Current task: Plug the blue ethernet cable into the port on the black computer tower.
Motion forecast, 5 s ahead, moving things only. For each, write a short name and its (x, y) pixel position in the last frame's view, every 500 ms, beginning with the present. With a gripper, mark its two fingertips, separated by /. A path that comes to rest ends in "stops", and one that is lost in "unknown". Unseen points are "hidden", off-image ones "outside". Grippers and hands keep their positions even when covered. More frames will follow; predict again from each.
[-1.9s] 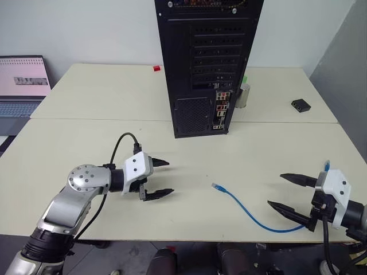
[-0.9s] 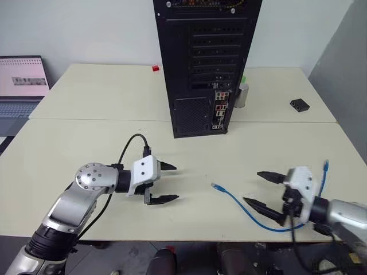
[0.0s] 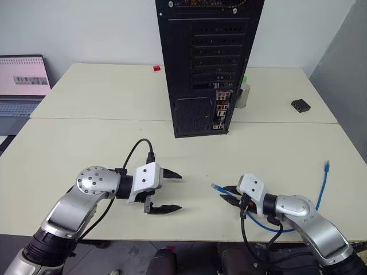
blue ethernet cable: (278, 206) (271, 201) (267, 197) (266, 196) (266, 196) (263, 185) (264, 185) (264, 184) (264, 184) (264, 184) (270, 173)
left gripper: (182, 178)/(182, 207) (191, 175)/(190, 203) (198, 174)/(197, 198) (202, 179)/(201, 188) (202, 181)/(201, 186) (201, 160)/(200, 166) (204, 163)/(202, 169) (204, 160)/(202, 167) (204, 160)/(202, 167) (202, 148)/(200, 166) (182, 140)/(193, 162)
right gripper: (222, 188)/(220, 195) (212, 185)/(211, 190) (206, 183)/(205, 187) (204, 181)/(203, 186) (204, 181)/(202, 188) (219, 163)/(211, 180) (212, 156)/(204, 171) (206, 158)/(200, 170) (204, 162)/(202, 166) (205, 161)/(204, 165) (220, 134)/(218, 137)

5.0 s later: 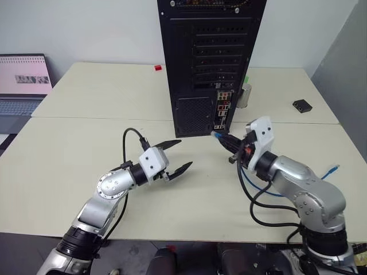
blue ethernet cable: (270, 173) (267, 165) (267, 162) (266, 161) (265, 159) (261, 158) stops
left gripper: (182, 140)/(193, 162) (177, 129)/(200, 144) (182, 127)/(205, 143) (183, 131)/(208, 147) stops
right gripper: (220, 134)/(218, 137) (225, 120)/(222, 122) (225, 115)/(223, 117) (224, 113)/(222, 116) (224, 111)/(222, 113) (221, 111)/(218, 113) stops

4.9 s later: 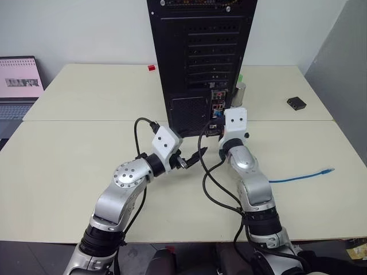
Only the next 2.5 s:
blue ethernet cable: (260, 159) (260, 157) (259, 157) (259, 156) (254, 153) (252, 152)
left gripper: (184, 131)/(208, 147) (184, 131)/(208, 147) (184, 131)/(208, 147) (176, 125)/(199, 140) (167, 118)/(189, 135) (165, 119)/(188, 137)
right gripper: (220, 112)/(217, 115) (219, 111)/(217, 113) (218, 109)/(216, 112) (218, 108)/(215, 110) (213, 106)/(211, 109) (210, 106)/(208, 108)

